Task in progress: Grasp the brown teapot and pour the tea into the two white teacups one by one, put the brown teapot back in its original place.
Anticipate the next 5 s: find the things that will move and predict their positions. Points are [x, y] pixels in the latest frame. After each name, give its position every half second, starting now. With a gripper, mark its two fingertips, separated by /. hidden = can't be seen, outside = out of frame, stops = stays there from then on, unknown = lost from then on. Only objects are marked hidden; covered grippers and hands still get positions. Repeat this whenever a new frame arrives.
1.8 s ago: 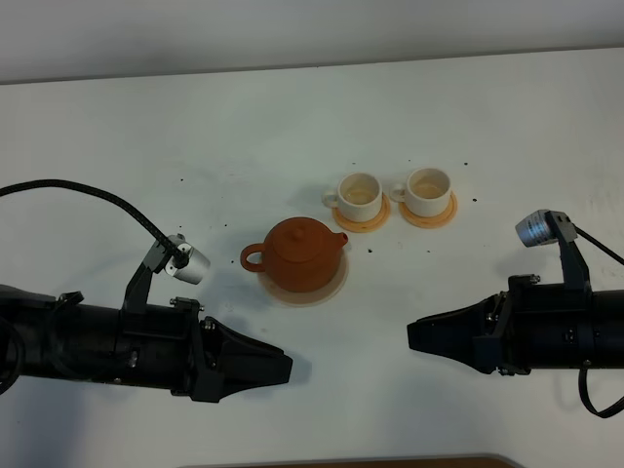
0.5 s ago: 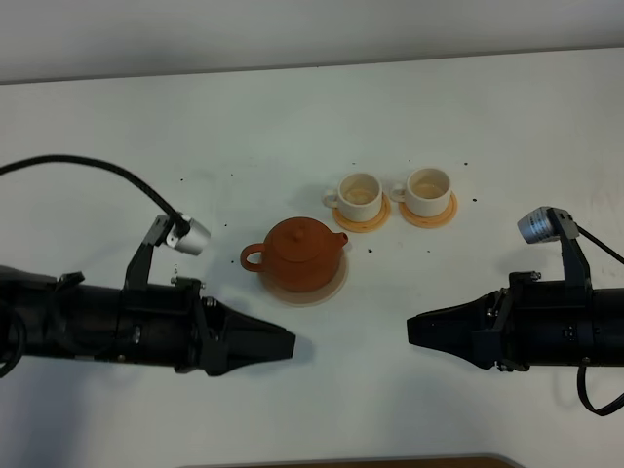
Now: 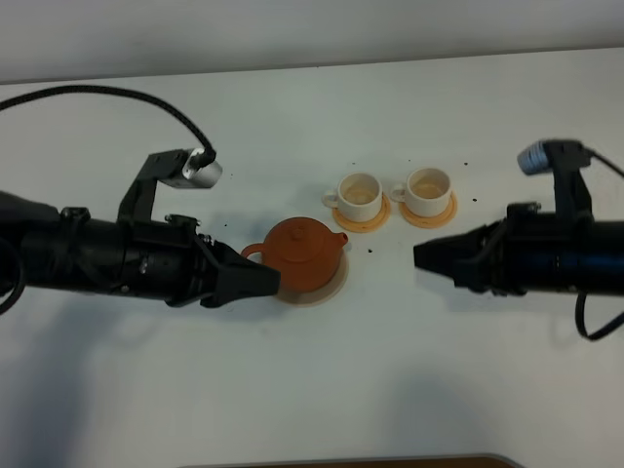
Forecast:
left gripper: [279, 284]/[276, 276] [241, 257]/[232, 241] [208, 228]/[215, 209] [204, 209]/[215, 187] [205, 195]/[219, 170] [206, 201]/[220, 175] [207, 204]/[221, 177] [209, 206]/[225, 180] [226, 199]/[243, 177] [255, 194]/[270, 172] [270, 202]/[281, 174]
right gripper: [415, 261]/[414, 251] [464, 246]/[456, 229] [546, 266]/[538, 251] outside outside outside outside outside outside outside outside

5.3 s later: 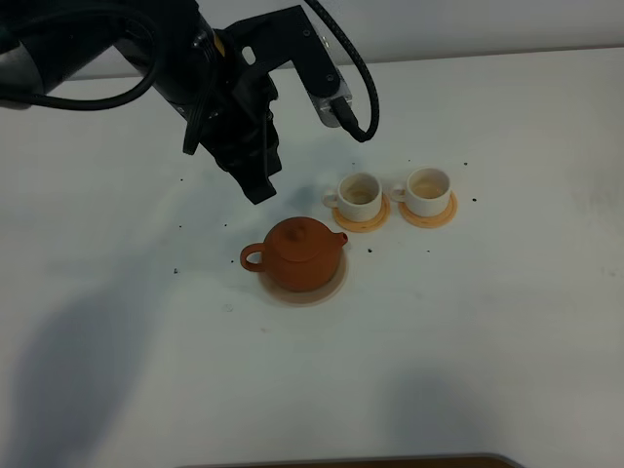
left gripper: [265, 200]/[277, 171] [259, 239]/[265, 204] [262, 255]/[265, 220] [265, 262]/[267, 227] [261, 267]/[263, 235] [257, 271]/[259, 241] [256, 275]/[256, 245] [254, 278]/[254, 249] [256, 273]/[256, 247] [256, 274]/[256, 250] [253, 275]/[253, 256]

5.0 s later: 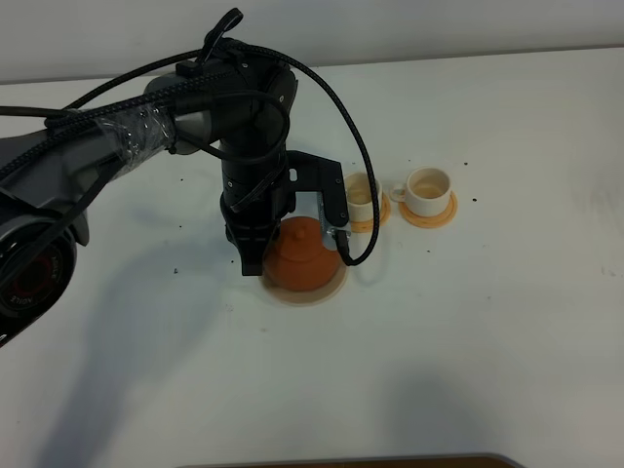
brown teapot: [298, 254] [298, 254] [301, 254] [296, 248] [299, 233] [316, 196] [344, 152] [367, 126] [374, 121] [379, 128] [383, 128]
left gripper: [253, 275]/[253, 256] [252, 274]/[253, 256] [252, 269]/[253, 254] [247, 263]/[249, 248] [247, 252]/[251, 235] [262, 226]/[266, 209] [292, 186]/[295, 168] [305, 161]/[315, 138] [298, 154]/[323, 122] [301, 160]/[333, 120] [295, 151]/[338, 109]

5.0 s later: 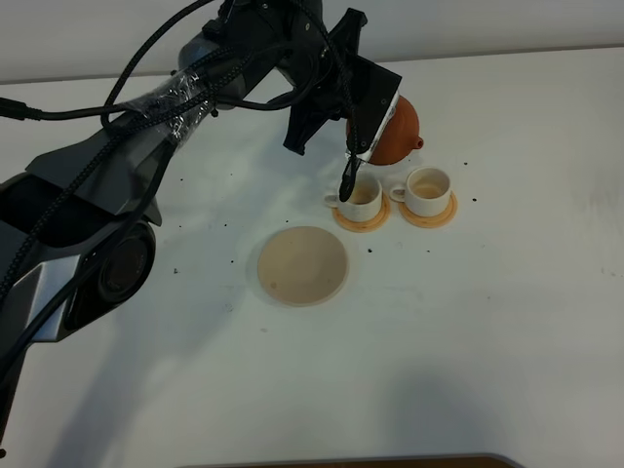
brown teapot: [382, 128] [386, 129] [390, 128] [392, 128] [399, 130] [402, 129] [410, 125] [412, 122] [413, 120] stops
left gripper: [294, 151]/[337, 109] [299, 148]/[345, 104] [301, 143]/[350, 99] [302, 138]/[355, 96] [309, 138]/[365, 95] [307, 129]/[371, 89] [312, 123]/[381, 83] [316, 120]/[385, 80] [319, 117]/[387, 78] [318, 112]/[385, 73] [322, 112]/[391, 73]

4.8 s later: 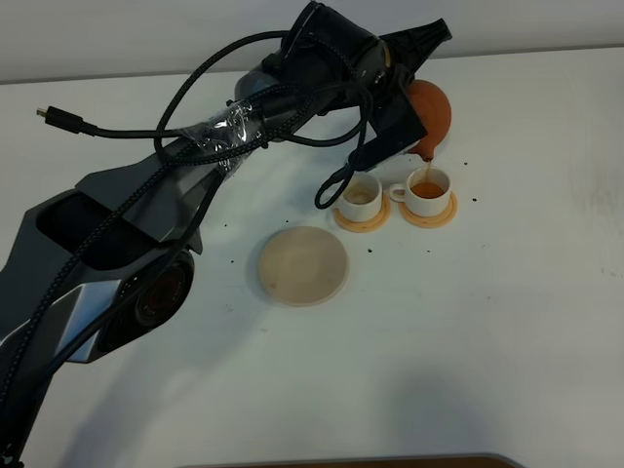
brown teapot: [414, 116] [416, 117] [418, 118] [419, 119] [419, 120] [418, 120] [417, 119] [420, 123] [414, 128] [404, 125] [396, 103]
left gripper: [321, 112]/[389, 73] [323, 111]/[393, 73] [326, 111]/[396, 74] [328, 110]/[399, 74] [329, 110]/[401, 75] [330, 109]/[402, 75] [330, 107]/[401, 73] [331, 111]/[403, 77] [324, 117]/[395, 83] [315, 120]/[378, 82] [308, 122]/[357, 74]

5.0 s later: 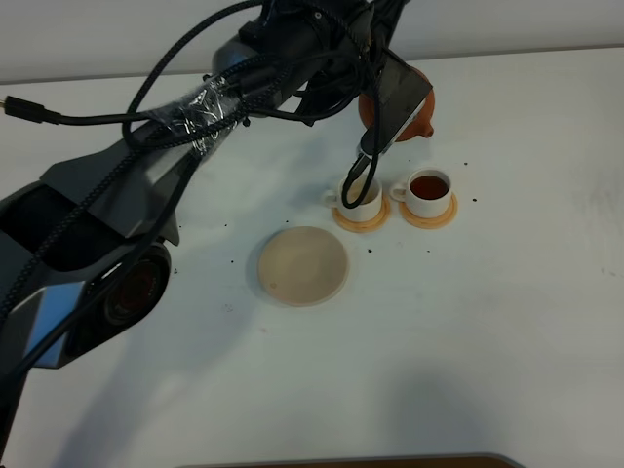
brown teapot: [396, 103] [404, 118] [413, 138] [422, 185] [414, 204] [373, 182] [310, 145] [291, 140] [301, 142] [315, 143] [323, 144]
left gripper: [308, 122]/[357, 74] [338, 150]/[361, 114] [370, 182]/[366, 156] [400, 224]/[377, 203] [399, 242]/[370, 222] [347, 220]/[328, 198] [258, 178]/[264, 152] [219, 164]/[246, 130] [220, 159]/[259, 121] [232, 155]/[275, 115] [238, 149]/[287, 111]

